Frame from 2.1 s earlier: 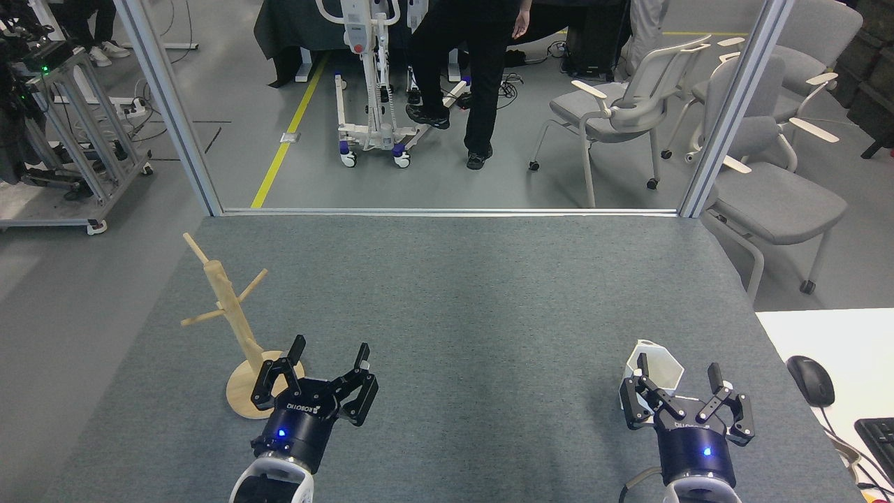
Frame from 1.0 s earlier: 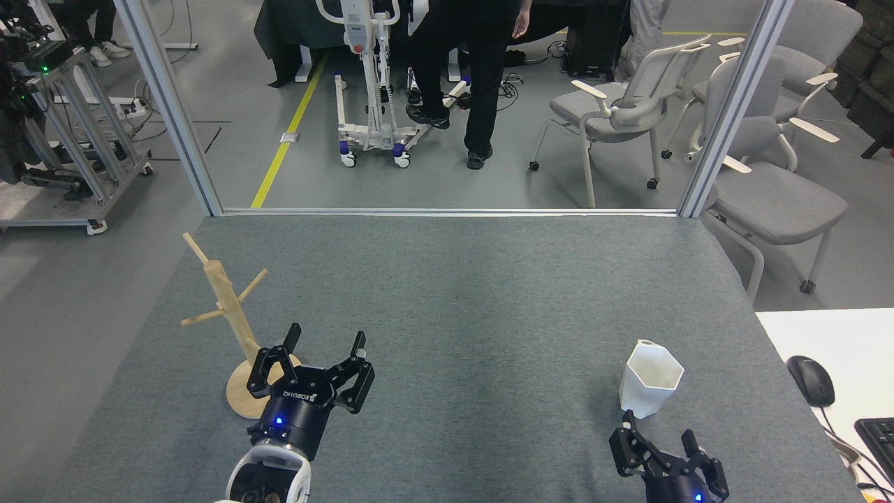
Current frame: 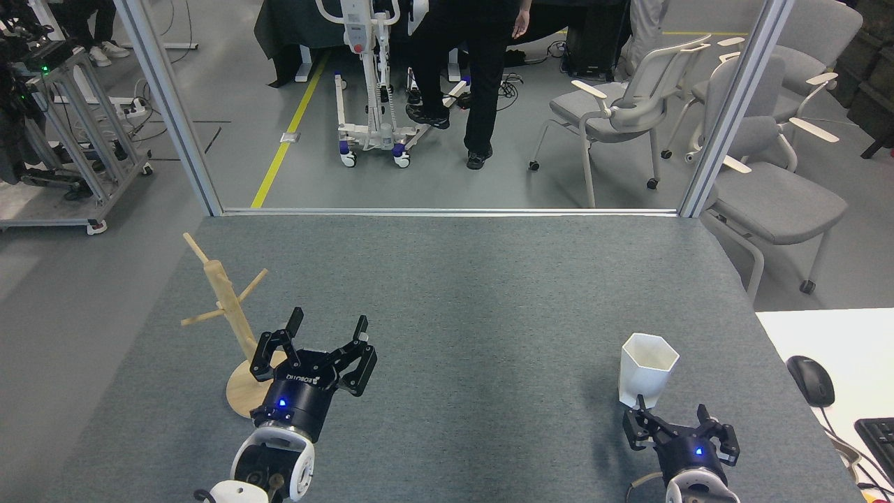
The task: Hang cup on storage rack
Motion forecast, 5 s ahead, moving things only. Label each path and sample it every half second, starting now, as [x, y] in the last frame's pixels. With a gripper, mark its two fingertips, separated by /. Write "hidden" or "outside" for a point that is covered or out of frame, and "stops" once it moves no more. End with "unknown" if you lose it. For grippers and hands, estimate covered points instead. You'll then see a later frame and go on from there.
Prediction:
white hexagonal cup: [647, 369] [642, 367] [644, 369] [640, 350] [632, 311] [571, 276] [518, 266] [497, 270] [481, 280] [475, 282] [474, 283]
robot's left gripper: [293, 305]/[353, 310] [293, 299]/[353, 305] [293, 306]/[353, 311] [291, 308]/[351, 314] [291, 302]/[352, 310] [332, 338]/[390, 357] [406, 349]/[458, 367] [438, 312]/[490, 329] [441, 292]/[494, 308] [441, 292]/[492, 308] [460, 289]/[481, 295]
robot's right gripper: [697, 410]/[641, 403] [673, 400]/[619, 396] [666, 378]/[613, 375] [643, 340]/[626, 339] [640, 292]/[626, 290] [574, 260]/[558, 259] [525, 255]/[508, 253] [502, 261]/[493, 260] [483, 275]/[483, 275] [475, 282]/[475, 282] [486, 286]/[468, 283]

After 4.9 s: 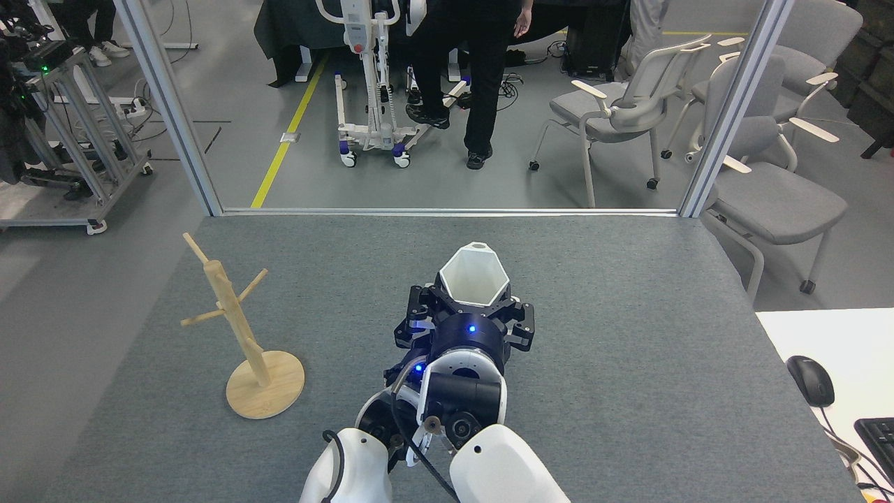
white hexagonal cup: [474, 282] [475, 286] [465, 284] [458, 288] [445, 312] [375, 392] [236, 435] [180, 413] [183, 391] [175, 369] [173, 361]
robot's left gripper: [453, 289]/[487, 299] [471, 299]/[471, 299] [474, 292]/[474, 292] [475, 294]/[475, 294] [472, 302]/[472, 302] [396, 382]/[396, 382] [248, 407]/[248, 407] [177, 388]/[177, 388] [170, 373]/[170, 373] [157, 357]/[157, 357] [155, 349]/[155, 349]
robot's right gripper: [477, 283]/[475, 283] [511, 298]/[446, 290] [485, 304]/[414, 299] [531, 206]/[451, 194] [678, 206]/[604, 188] [723, 281]/[655, 275] [686, 377]/[623, 371] [653, 382]/[592, 375] [663, 377]/[606, 367] [652, 384]/[595, 379] [648, 390]/[591, 385]

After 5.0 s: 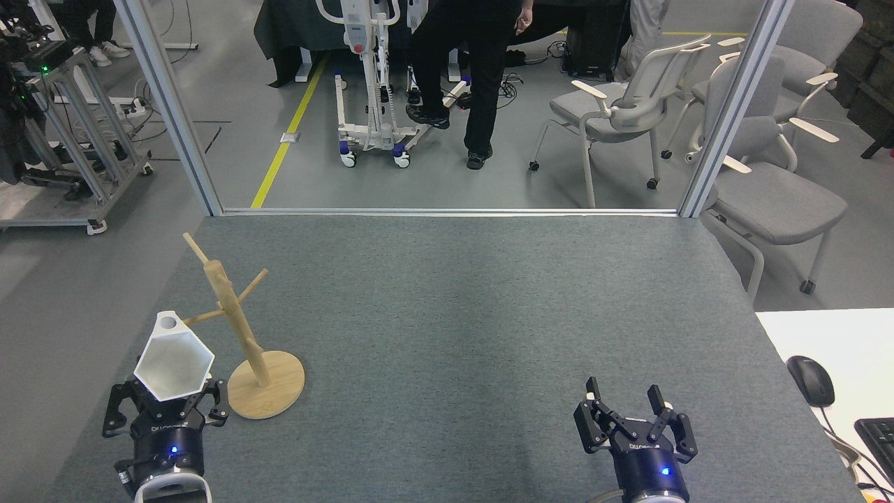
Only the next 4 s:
white hexagonal cup: [173, 361] [177, 356] [187, 354] [191, 352] [202, 354] [213, 355] stops
robot's left gripper: [155, 349]/[155, 349] [155, 343]/[155, 343] [165, 341]/[165, 341] [140, 337]/[208, 342] [153, 341]/[219, 348] [189, 379]/[249, 390] [245, 397]/[304, 411] [365, 357]/[423, 366] [361, 308]/[419, 314]
robot's right gripper: [648, 390]/[591, 385] [643, 391]/[587, 386] [643, 392]/[587, 387] [645, 391]/[588, 386] [647, 392]/[590, 387] [649, 388]/[592, 384] [655, 396]/[598, 389] [670, 397]/[612, 387] [664, 385]/[607, 375]

